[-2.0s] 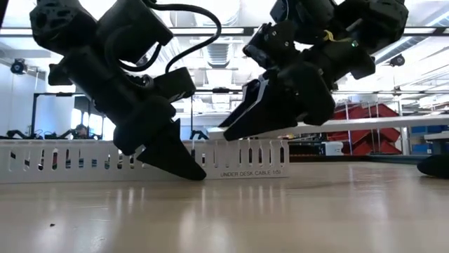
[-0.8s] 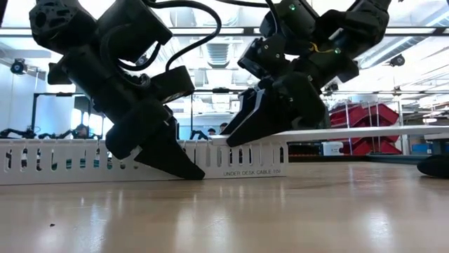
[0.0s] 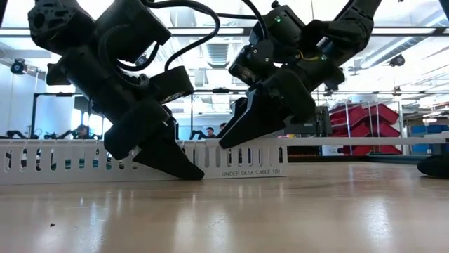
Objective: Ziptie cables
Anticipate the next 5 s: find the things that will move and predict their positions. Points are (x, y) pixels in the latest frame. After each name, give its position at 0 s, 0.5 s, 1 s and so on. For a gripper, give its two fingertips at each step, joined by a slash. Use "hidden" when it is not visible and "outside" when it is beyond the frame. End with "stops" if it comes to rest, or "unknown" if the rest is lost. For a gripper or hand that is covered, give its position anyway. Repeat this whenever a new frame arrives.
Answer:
white slotted cable duct: (133, 161) (133, 161) (131, 161) (119, 145) (121, 160) (121, 160) (124, 160) (121, 160) (117, 160) (114, 160) (119, 160)
long white duct cover: (326, 142) (323, 142) (306, 142) (296, 145) (304, 142) (305, 142) (308, 142) (303, 142) stops
left gripper: (201, 176)/(192, 167) (201, 176)/(192, 167) (200, 176)/(190, 167) (182, 163)/(178, 150) (148, 163)/(147, 153) (146, 167)/(145, 158) (152, 169)/(148, 160) (154, 175)/(149, 165) (152, 172)/(149, 162) (150, 170)/(149, 159) (158, 169)/(156, 160)
right gripper: (222, 145)/(217, 138) (218, 145)/(214, 138) (194, 145)/(194, 138) (182, 135)/(184, 131) (189, 145)/(192, 138) stops

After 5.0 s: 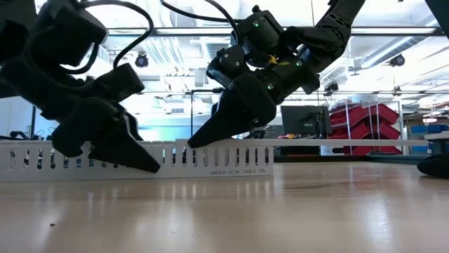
white slotted cable duct: (119, 160) (120, 160) (123, 160) (126, 160) (124, 160) (126, 160) (126, 160) (125, 160) (126, 160) (129, 160) (131, 160)
long white duct cover: (302, 143) (297, 142) (309, 142) (314, 141) (312, 141) (314, 141) (297, 142) (294, 143) (289, 142) (282, 142) (276, 142)
left gripper: (158, 169)/(156, 160) (161, 169)/(159, 160) (164, 169)/(160, 160) (165, 169)/(161, 159) (161, 169)/(158, 159) (164, 169)/(161, 160) (164, 170)/(164, 159) (164, 169)/(165, 158) (154, 168)/(156, 157) (141, 166)/(145, 155) (131, 167)/(136, 155)
right gripper: (190, 145)/(193, 138) (187, 145)/(190, 138) (187, 145)/(191, 138) (189, 145)/(193, 138) (185, 145)/(189, 138) (189, 145)/(192, 138) (182, 145)/(184, 139) (181, 146)/(181, 139) (174, 146)/(176, 139) (165, 146)/(169, 139) (159, 145)/(163, 139)

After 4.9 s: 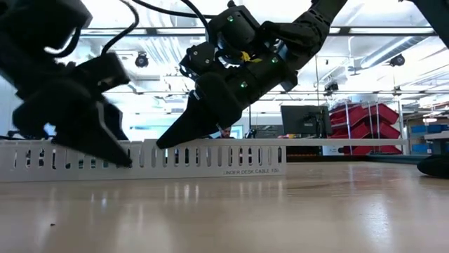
white slotted cable duct: (130, 160) (131, 160) (127, 160) (128, 160) (133, 160) (138, 160) (140, 160) (139, 160) stops
long white duct cover: (276, 142) (275, 142) (267, 142) (269, 142) (269, 142) (264, 142) (265, 142) (263, 143) (260, 141) (260, 142) (249, 141)
left gripper: (130, 165)/(137, 154) (134, 172)/(132, 161) (138, 176)/(133, 166) (140, 175)/(135, 166) (147, 175)/(141, 165) (148, 173)/(144, 163) (119, 171)/(128, 160) (111, 174)/(115, 163) (115, 177)/(112, 166) stops
right gripper: (159, 145)/(163, 139) (159, 145)/(163, 139) (154, 145)/(159, 139) (153, 145)/(157, 139) (154, 145)/(159, 139) (150, 145)/(156, 139) (151, 145)/(156, 139) (149, 145)/(155, 139) (148, 145)/(154, 139) (150, 145)/(155, 139) (135, 146)/(141, 140)

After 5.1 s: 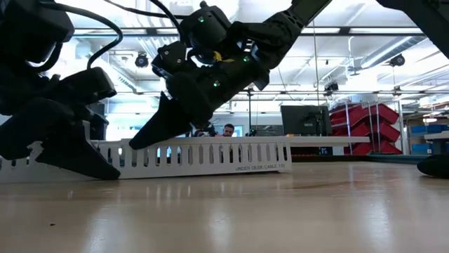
white slotted cable duct: (135, 160) (139, 160) (142, 159) (146, 157) (150, 158) (150, 160) (146, 160) (144, 160) (146, 160) (150, 160) (154, 160)
left gripper: (118, 176)/(114, 166) (123, 176)/(119, 166) (126, 176)/(122, 166) (134, 174)/(130, 163) (104, 174)/(112, 162) (93, 175)/(99, 163) (102, 173)/(102, 162) (69, 161)/(89, 153) (36, 143)/(57, 142) (36, 160)/(52, 154) (35, 177)/(46, 166)
right gripper: (131, 146)/(138, 140) (140, 146)/(146, 140) (136, 145)/(142, 139) (126, 145)/(133, 139) (129, 149)/(135, 142) (140, 149)/(145, 142) (151, 145)/(154, 139) (147, 144)/(152, 139) (148, 147)/(152, 140) (138, 144)/(142, 139) (127, 142)/(131, 137)

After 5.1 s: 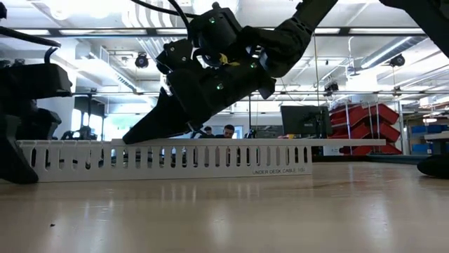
left gripper: (35, 181)/(45, 169) (36, 181)/(45, 169) (38, 181)/(45, 169) (39, 180)/(46, 169) (41, 180)/(47, 169) (43, 180)/(48, 169) (50, 180)/(52, 169) stops
right gripper: (125, 141)/(129, 137) (120, 144)/(126, 139) (116, 146)/(122, 140) (113, 147)/(119, 141) (110, 147)/(117, 141) (107, 148)/(114, 141) (112, 148)/(119, 141) (118, 149)/(125, 141) (117, 138)/(122, 134) (119, 141)/(124, 137) (120, 143)/(125, 138)

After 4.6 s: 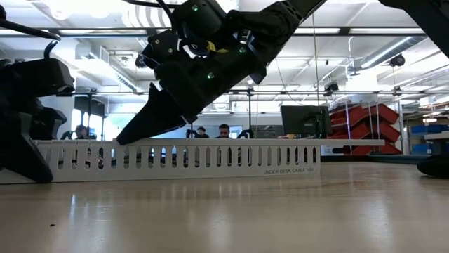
left gripper: (50, 180)/(53, 169) (50, 180)/(53, 169) (51, 180)/(53, 169) (52, 180)/(54, 169) (53, 180)/(55, 169) (56, 180)/(57, 169) (58, 179)/(59, 169) (62, 179)/(62, 169) stops

